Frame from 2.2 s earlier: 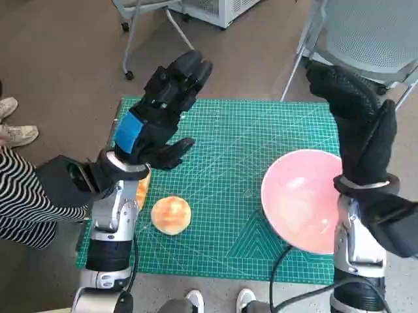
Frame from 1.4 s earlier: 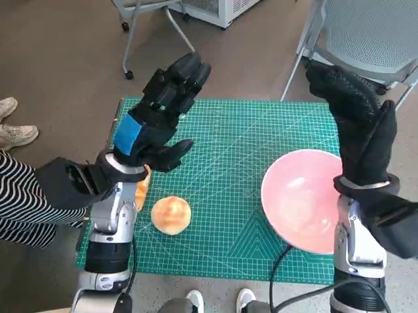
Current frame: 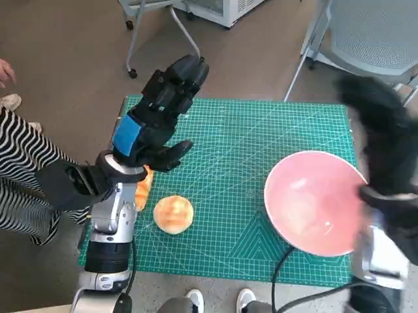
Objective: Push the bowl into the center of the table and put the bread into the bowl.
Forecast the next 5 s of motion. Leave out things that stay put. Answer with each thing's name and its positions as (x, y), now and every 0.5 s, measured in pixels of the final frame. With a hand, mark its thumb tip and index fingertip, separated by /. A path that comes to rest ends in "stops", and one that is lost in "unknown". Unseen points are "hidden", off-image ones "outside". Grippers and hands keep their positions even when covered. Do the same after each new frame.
pink bowl: (316, 201) (316, 201) (316, 201) (316, 201) (303, 191) (286, 179) (266, 174) (247, 169) (238, 166) stops
left robot hand: (191, 143)/(206, 67) (190, 145)/(206, 68) (188, 144)/(203, 67) (185, 143)/(201, 66) (179, 143)/(194, 66) (172, 142)/(187, 67) (167, 142)/(179, 68) (164, 143)/(174, 70) (164, 142)/(173, 70) (167, 144)/(177, 71) (180, 142)/(192, 65)
right robot hand: (415, 119)/(341, 82) outside outside (417, 189)/(383, 164) (397, 175)/(365, 153) (373, 157)/(342, 139) (354, 140)/(323, 125) (333, 125)/(302, 113) (330, 113)/(298, 102) (364, 97)/(326, 81) (387, 96)/(325, 66)
human hand: (3, 86)/(15, 82) outside (0, 89)/(8, 89) (0, 90)/(8, 90) outside outside (0, 93)/(6, 92) (3, 96)/(16, 95) (14, 105)/(31, 102) (25, 112)/(43, 107) (16, 117)/(38, 117)

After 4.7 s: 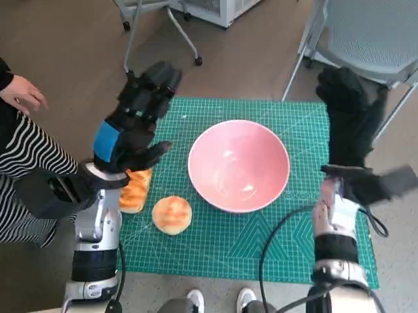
left robot hand: (169, 145)/(179, 72) (187, 140)/(201, 61) (195, 136)/(213, 51) (175, 139)/(200, 63) (135, 146)/(170, 90) (95, 153)/(140, 117) (102, 167)/(146, 137) (108, 180)/(153, 157) (115, 193)/(159, 177) (118, 195)/(162, 184) (119, 190)/(163, 184)
right robot hand: (383, 89)/(341, 69) (389, 101)/(315, 64) (378, 103)/(301, 69) (373, 104)/(295, 70) (372, 103)/(295, 70) (371, 102)/(295, 70) (375, 104)/(297, 73) (379, 107)/(300, 75) (383, 109)/(303, 78) (394, 114)/(313, 82) (398, 118)/(317, 84)
human hand: (28, 113)/(47, 108) (8, 120)/(32, 124) outside outside outside outside outside outside outside (17, 108)/(33, 114) (14, 110)/(29, 112)

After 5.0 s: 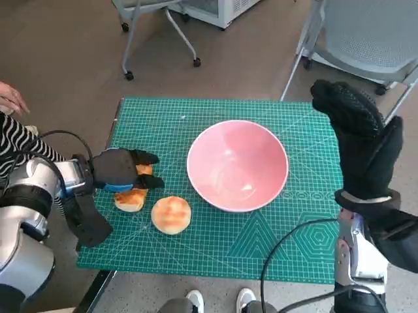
oblong ridged bread: (135, 186) (139, 185) (134, 189) (144, 156) (155, 121) (214, 138) (242, 160) (244, 162) (245, 173) (243, 169) (234, 173)
left robot hand: (119, 190)/(163, 184) (123, 188)/(159, 182) (118, 191)/(153, 186) (124, 157)/(166, 147) (131, 120)/(181, 105) (190, 131)/(248, 127) (221, 153)/(269, 153) (224, 160)/(268, 155) (221, 164)/(282, 138) (194, 159)/(255, 117) (155, 181)/(206, 127)
right robot hand: (398, 118)/(317, 84) (398, 119)/(317, 84) (400, 121)/(320, 85) (404, 122)/(324, 86) (408, 123)/(327, 86) (410, 123)/(328, 86) (415, 126)/(332, 88) stops
human hand: (14, 110)/(29, 112) (19, 112)/(34, 113) (15, 115)/(32, 110) (10, 110)/(28, 107) (5, 104)/(23, 104) (15, 113)/(31, 110) (16, 113)/(31, 111) (20, 111)/(34, 108) (18, 111)/(33, 108) (24, 108)/(38, 105) (16, 109)/(30, 110)

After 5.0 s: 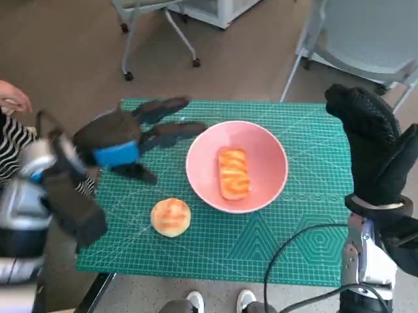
round bread bun: (171, 215) (171, 215) (171, 215) (171, 215) (171, 215) (172, 214) (172, 213) (166, 205) (182, 164) (229, 144) (262, 142)
left robot hand: (155, 181)/(206, 127) (145, 210)/(186, 149) (146, 227)/(182, 165) (157, 235)/(189, 176) (162, 235)/(192, 184) (163, 231)/(191, 193) (163, 228)/(191, 201) (158, 221)/(185, 193) (169, 182)/(203, 149) (215, 162)/(252, 130) (249, 158)/(286, 132)
human hand: (16, 109)/(30, 110) (20, 113)/(33, 110) (20, 114)/(35, 110) (19, 115)/(34, 109) (19, 115)/(34, 109) (19, 114)/(34, 109) (20, 113)/(35, 109) (23, 112)/(37, 107) (24, 113)/(38, 107) (19, 115)/(34, 109) (17, 115)/(32, 109)

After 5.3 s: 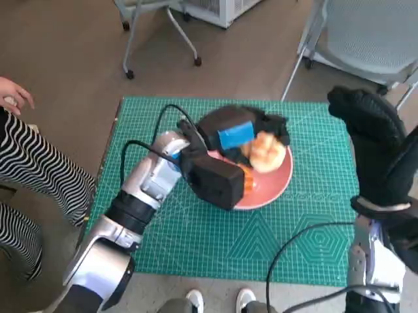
round bread bun: (264, 151) (261, 167) (260, 173) stops
left robot hand: (250, 164)/(287, 143) (242, 173)/(284, 137) (231, 154)/(269, 85) (220, 127)/(238, 40) (202, 121)/(216, 36) (193, 124)/(211, 39) (192, 127)/(210, 40) (194, 129)/(209, 42) (195, 131)/(208, 43) (197, 132)/(210, 44) (199, 133)/(211, 44)
right robot hand: (417, 128)/(334, 91) (417, 132)/(337, 90) (417, 130)/(338, 85) (417, 115)/(334, 70) (415, 92)/(324, 54) (406, 86)/(316, 52) (404, 83)/(314, 50) (403, 81)/(313, 48) stops
human hand: (19, 113)/(34, 108) (18, 115)/(33, 108) (18, 115)/(33, 109) (20, 113)/(34, 108) (18, 113)/(34, 109) (19, 112)/(34, 108) (25, 119)/(40, 116) (31, 126)/(46, 126) (37, 134)/(52, 136) (8, 165)/(16, 168) outside

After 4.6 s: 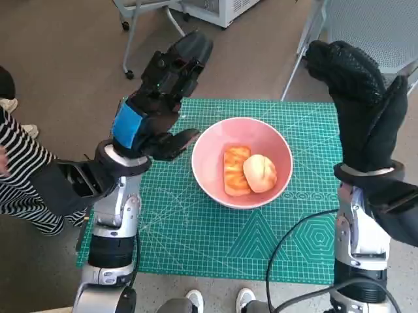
left robot hand: (197, 132)/(210, 44) (199, 133)/(212, 44) (203, 134)/(216, 44) (206, 135)/(220, 43) (208, 135)/(223, 43) (207, 135)/(224, 44) (205, 135)/(223, 45) (203, 134)/(221, 46) stops
right robot hand: (402, 78)/(313, 46) (404, 78)/(313, 46) (406, 80)/(316, 46) (408, 82)/(318, 48) (409, 84)/(320, 50) (410, 86)/(320, 52) (409, 87)/(320, 53) stops

